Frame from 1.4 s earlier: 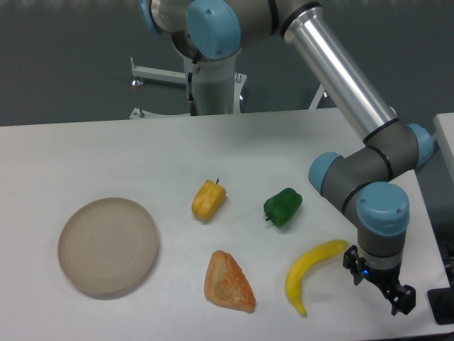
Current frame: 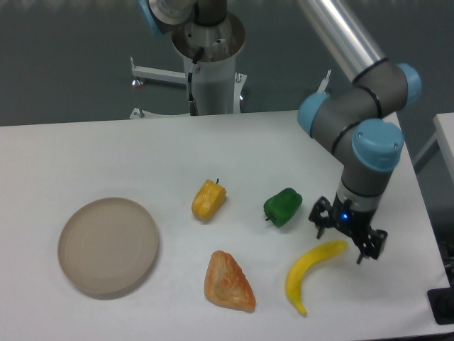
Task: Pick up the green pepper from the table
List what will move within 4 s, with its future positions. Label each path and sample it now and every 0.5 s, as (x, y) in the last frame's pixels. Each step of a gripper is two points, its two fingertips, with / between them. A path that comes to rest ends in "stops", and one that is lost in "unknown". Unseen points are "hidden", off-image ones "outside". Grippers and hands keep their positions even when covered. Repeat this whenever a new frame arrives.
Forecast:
green pepper: (282, 207) (282, 207) (282, 207) (282, 207) (282, 207) (282, 207) (292, 208) (310, 200) (324, 193)
gripper: (359, 261)/(322, 238) (338, 219)/(304, 199) (316, 201)/(285, 181) (312, 205)/(281, 185) (299, 208)/(270, 188) (292, 213)/(273, 200) (297, 212)/(287, 205) (319, 203)/(309, 196) (335, 196)/(325, 189)

